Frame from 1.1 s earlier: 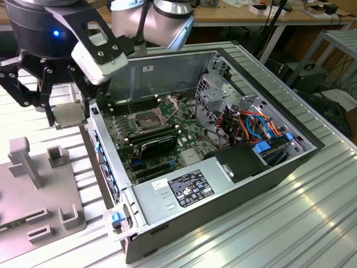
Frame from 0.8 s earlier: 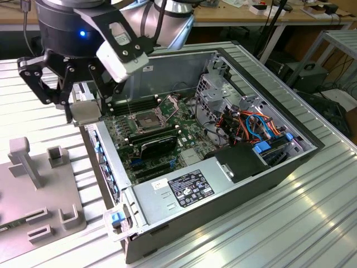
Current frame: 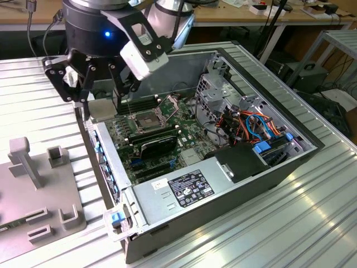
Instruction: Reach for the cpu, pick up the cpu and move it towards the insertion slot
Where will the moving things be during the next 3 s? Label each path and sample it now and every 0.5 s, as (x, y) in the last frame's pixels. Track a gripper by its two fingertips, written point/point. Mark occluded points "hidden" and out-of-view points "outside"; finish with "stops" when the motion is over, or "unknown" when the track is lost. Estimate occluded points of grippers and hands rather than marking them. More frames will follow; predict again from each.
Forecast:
square silver CPU: (102, 109) (115, 107) (129, 105) (142, 102) (154, 101) (164, 99) (168, 99)
gripper: (117, 114)/(91, 119) (129, 112)/(104, 117) (140, 110)/(117, 115) (153, 107)/(132, 111) (164, 106)/(143, 110) (173, 104)/(154, 108) (178, 103)/(159, 107)

